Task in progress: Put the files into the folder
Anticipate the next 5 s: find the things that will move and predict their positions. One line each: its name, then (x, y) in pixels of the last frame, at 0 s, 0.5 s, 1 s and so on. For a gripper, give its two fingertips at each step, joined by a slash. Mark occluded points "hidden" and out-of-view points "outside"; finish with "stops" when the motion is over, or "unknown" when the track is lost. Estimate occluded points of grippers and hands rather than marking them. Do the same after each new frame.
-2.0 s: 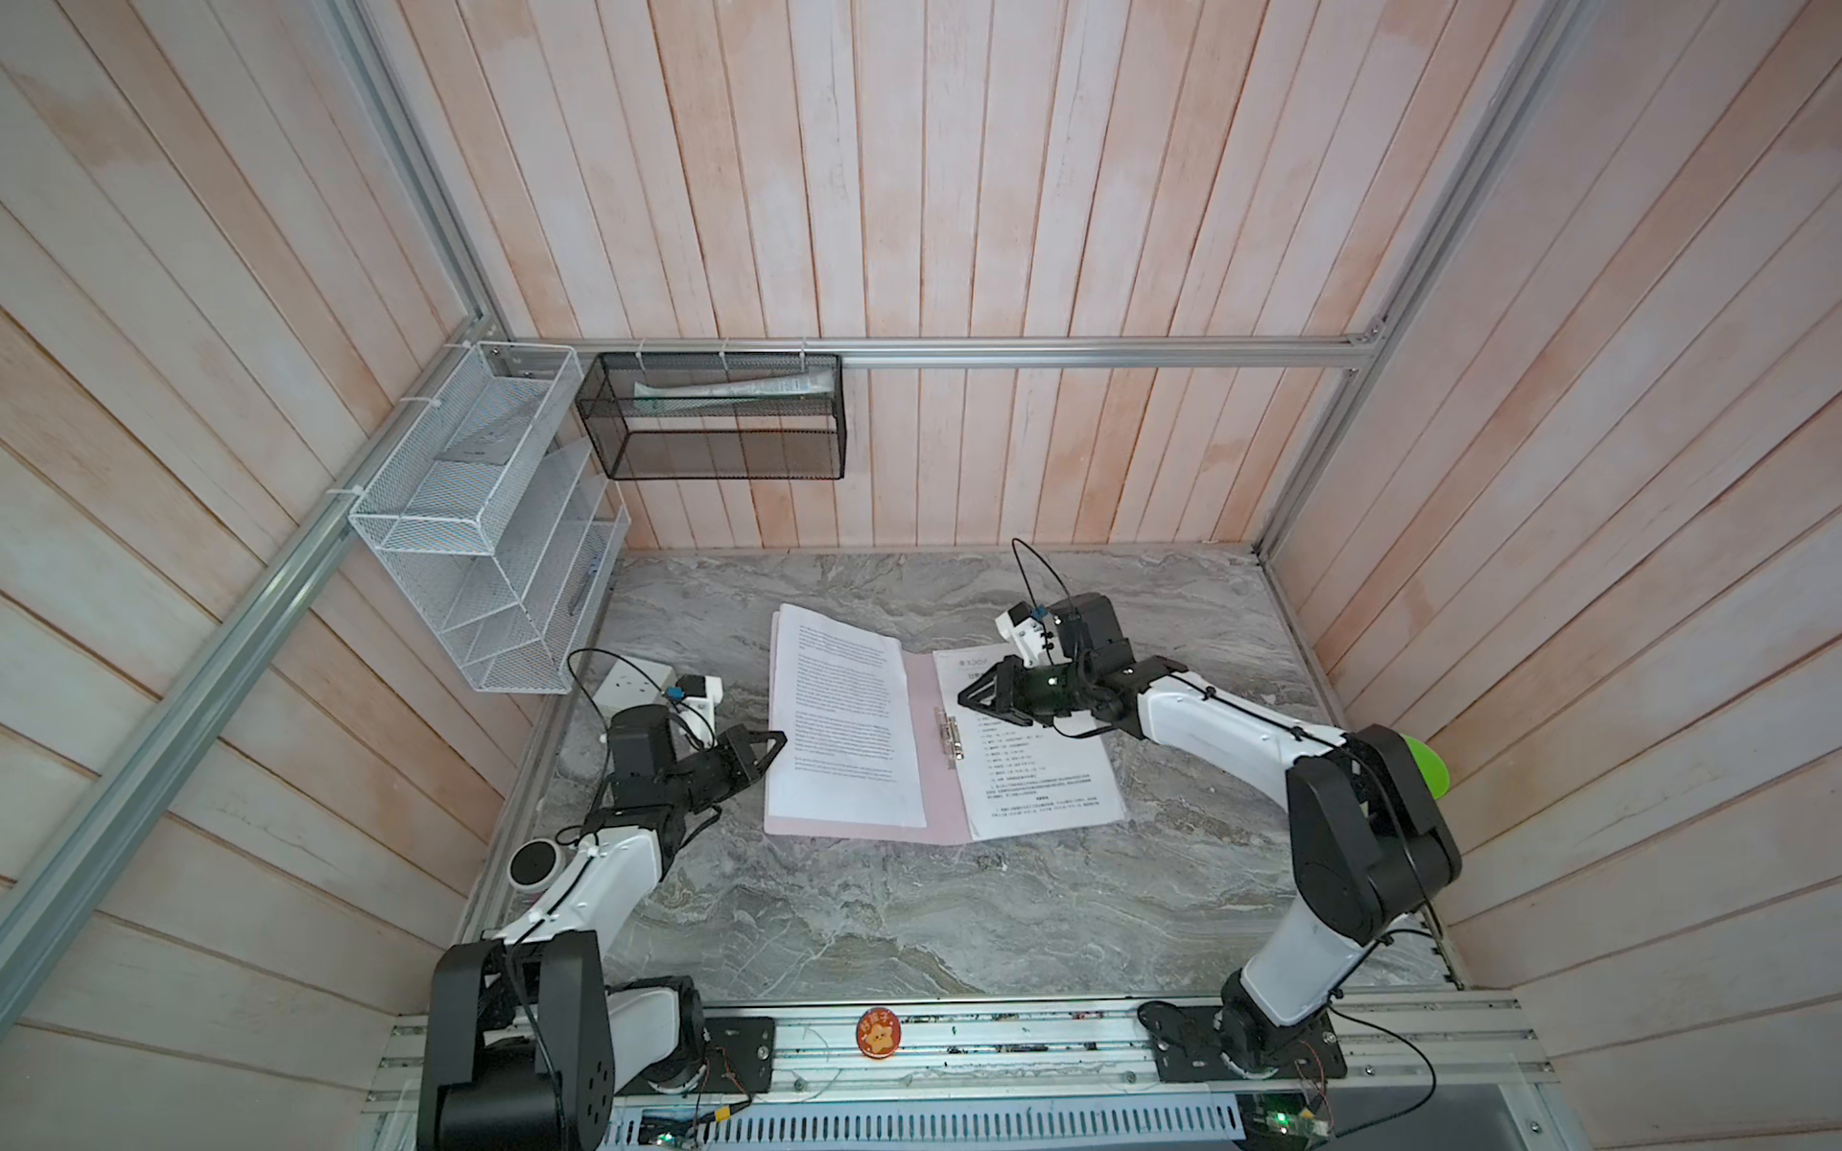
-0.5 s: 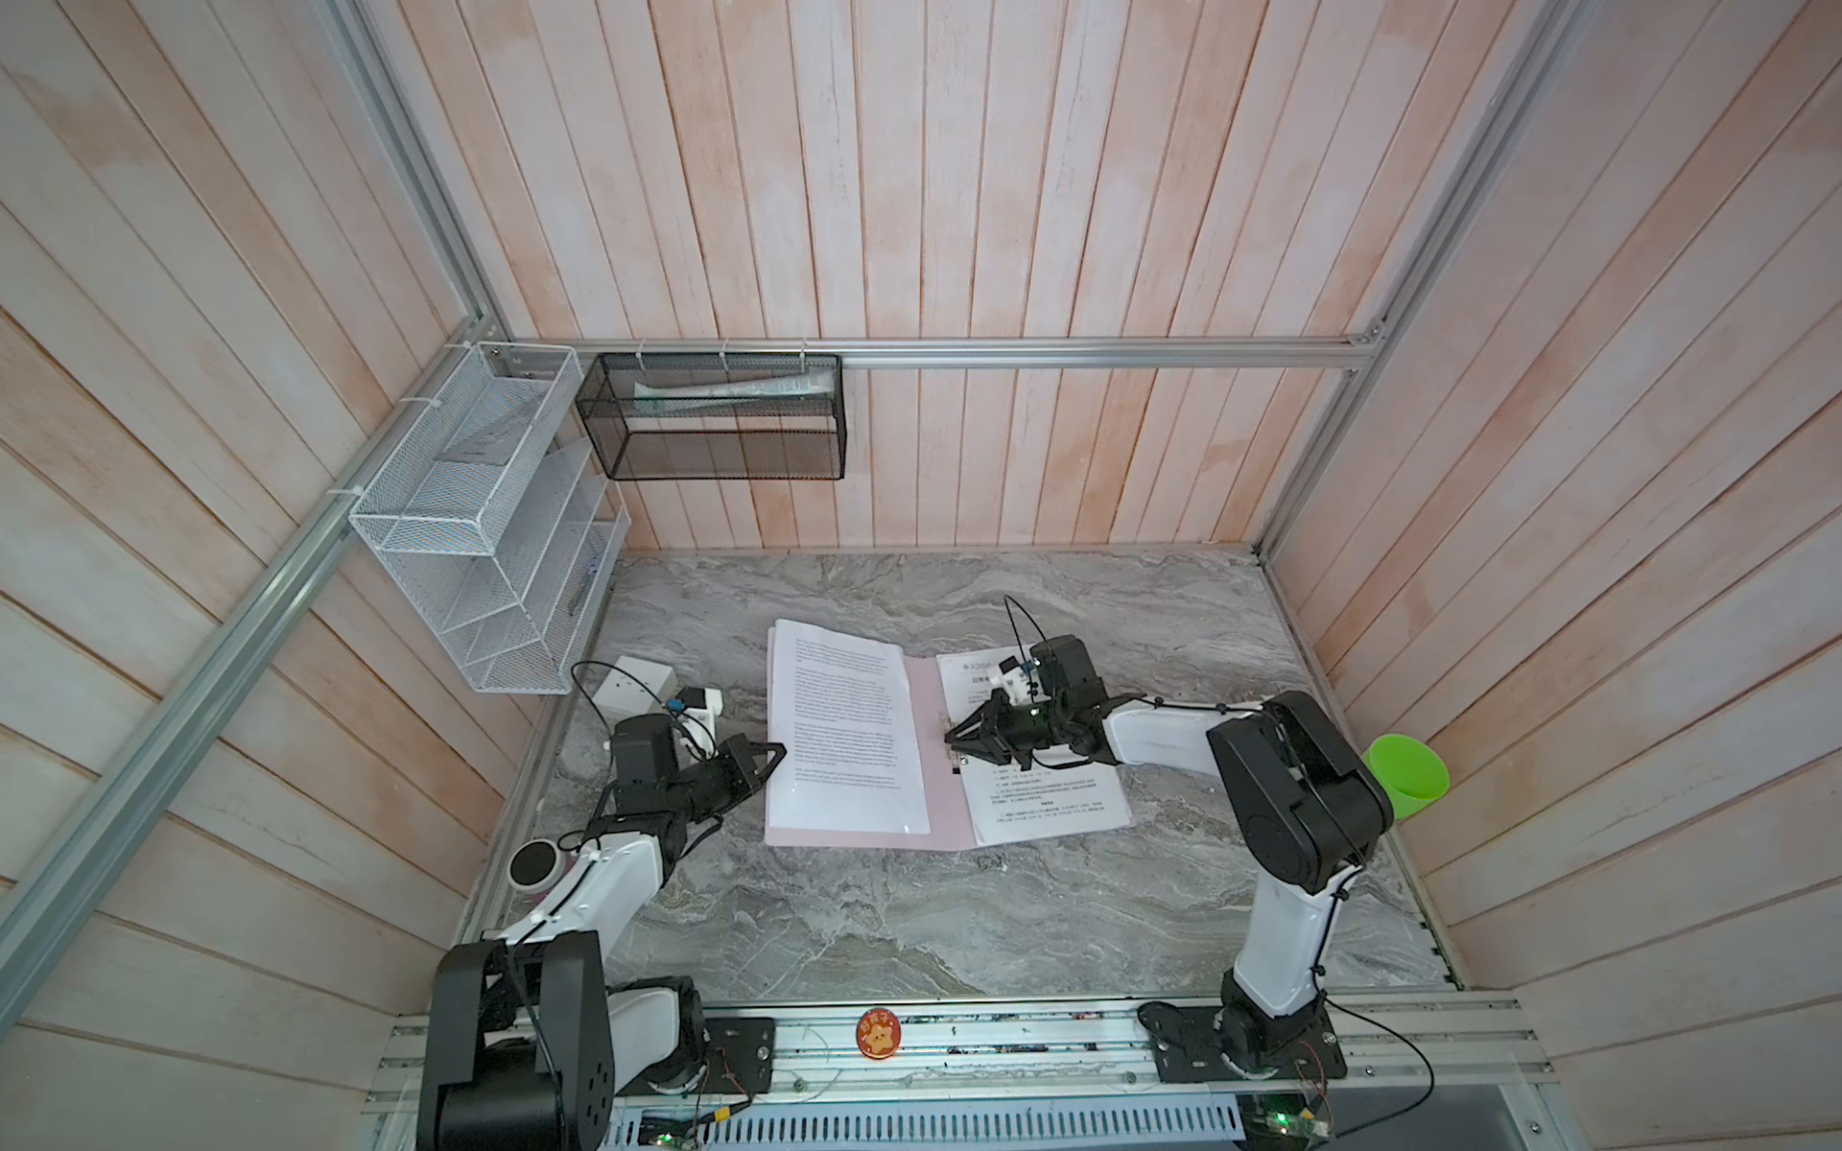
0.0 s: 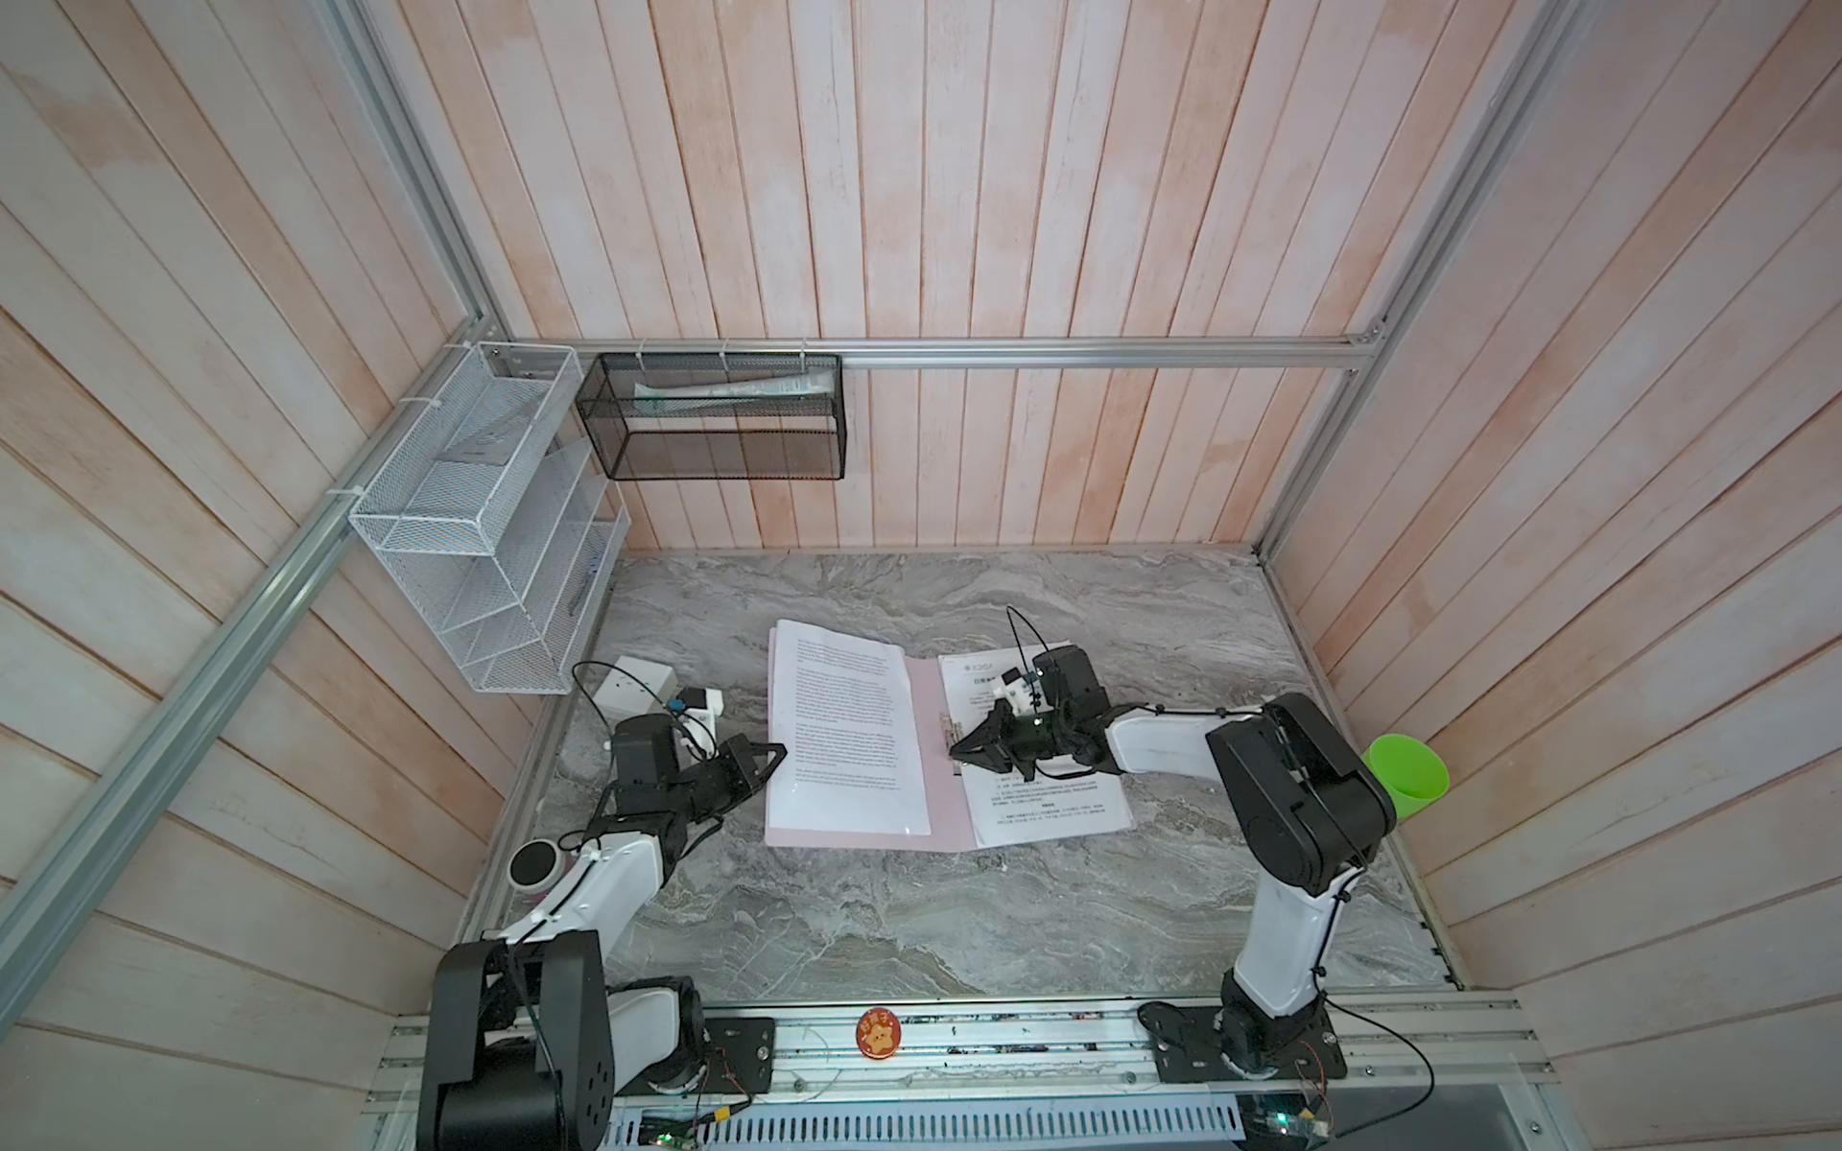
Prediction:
pink folder: (935, 748) (937, 750) (938, 749) (935, 745) (932, 744) (928, 741) (925, 735) (924, 734) (924, 726) (949, 721) (990, 722)
robot's left gripper: (784, 751)/(784, 751) (785, 752)/(785, 752) (785, 752)/(785, 752) (783, 749)/(783, 749) (781, 747)/(781, 747) (776, 743)/(777, 743) (775, 733)/(775, 733) (776, 734)/(776, 734) (780, 719)/(780, 719) (816, 680)/(837, 672) (916, 655)/(937, 649)
robot's right gripper: (952, 752)/(952, 752) (957, 762)/(957, 762) (959, 773)/(959, 773) (952, 773)/(952, 773) (946, 770)/(946, 770) (943, 755)/(953, 764) (946, 712)/(952, 713) (931, 726)/(939, 726) stops

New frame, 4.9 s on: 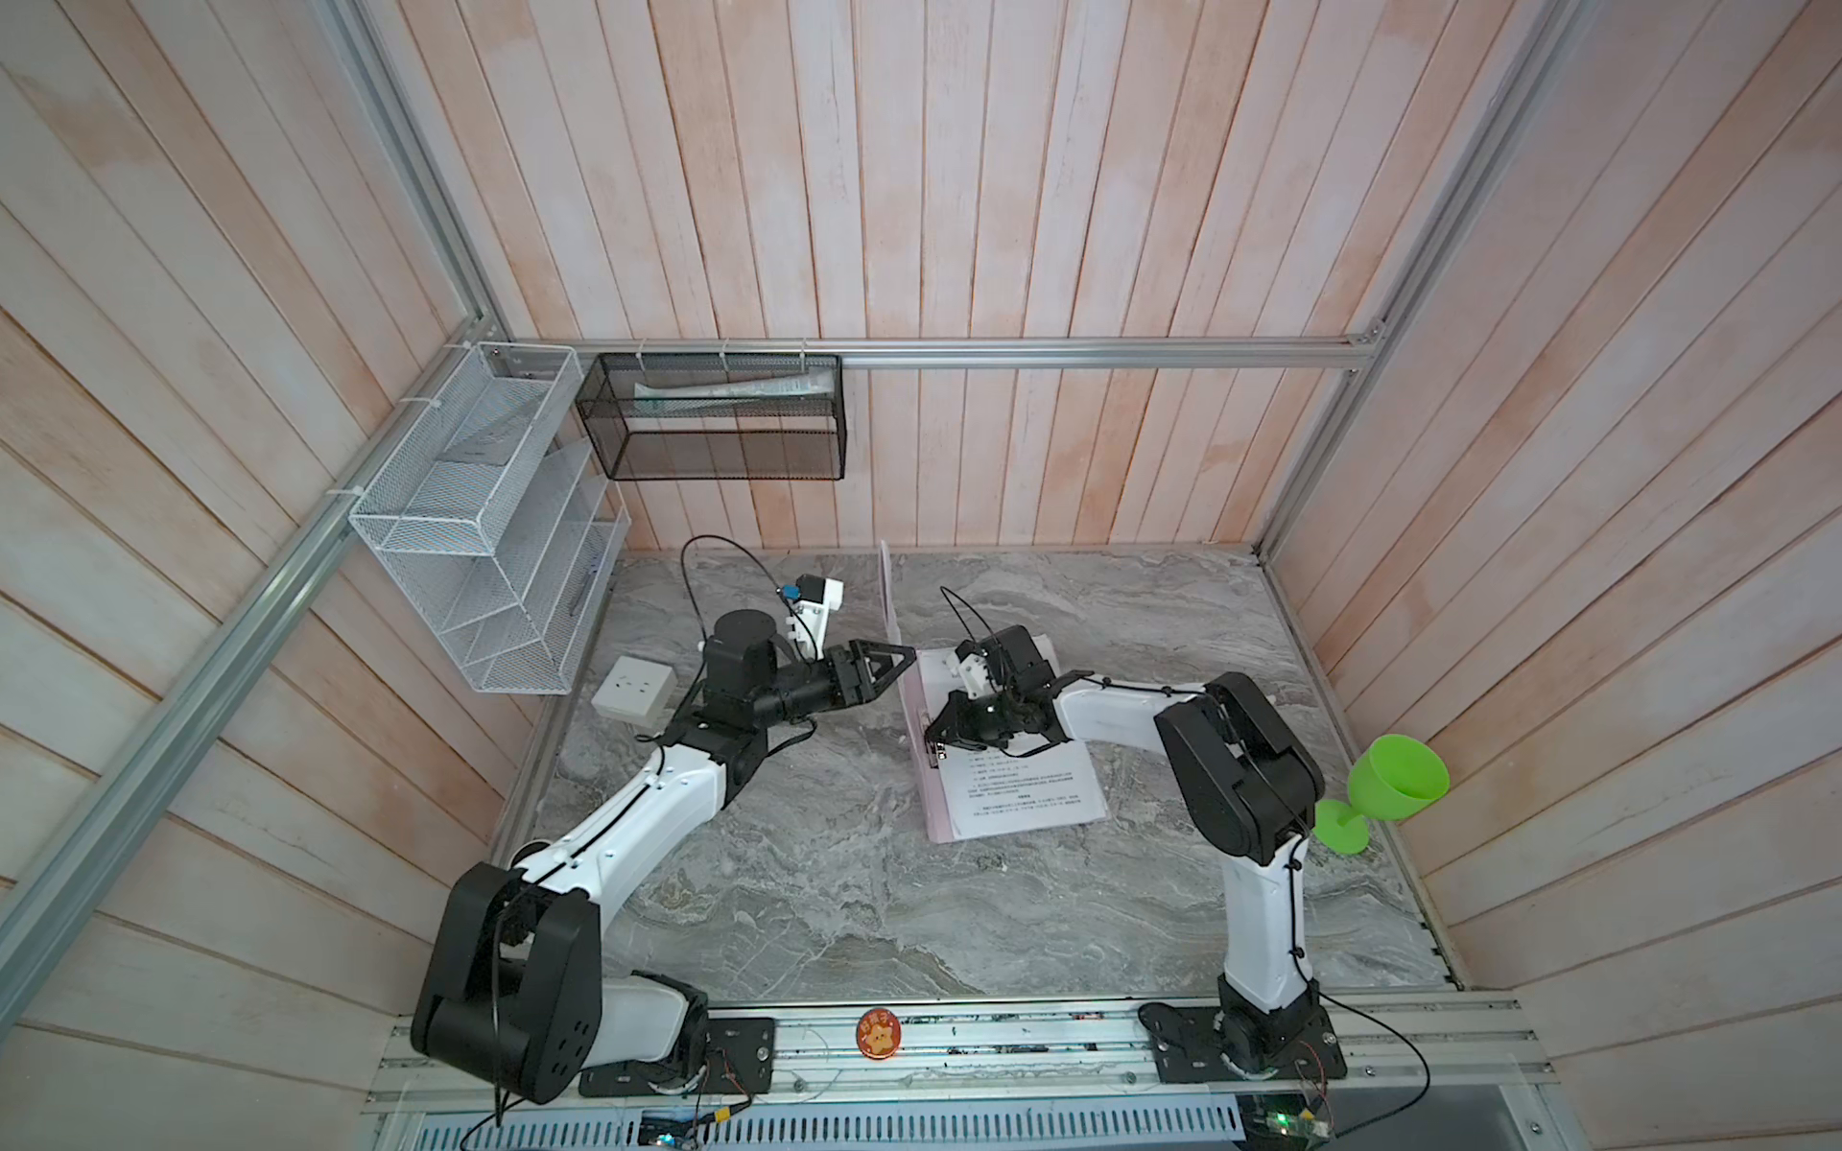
pink folder: (984, 722) (1010, 722) (1016, 720) (1026, 726) (1029, 735) (995, 734) (976, 734) stops
robot's left gripper: (892, 661)/(913, 655) (977, 650)/(1000, 645) (996, 653)/(1020, 645) (992, 683)/(1018, 675) (972, 718)/(1001, 712) (938, 704)/(968, 699) (900, 692)/(931, 683) (852, 676)/(894, 670) (768, 734)/(831, 725) (659, 721)/(734, 705) (654, 708)/(724, 694)
robot's right gripper: (926, 735)/(930, 736) (977, 709)/(985, 714) (1144, 671)/(1154, 681) (1147, 664)/(1160, 673) (1111, 699)/(1124, 706) (1069, 731)/(1080, 736) (1047, 744)/(1057, 750) (1052, 658)/(1064, 662) (1025, 667)/(1038, 669) (1089, 684)/(1152, 683) (1179, 687)/(1250, 702)

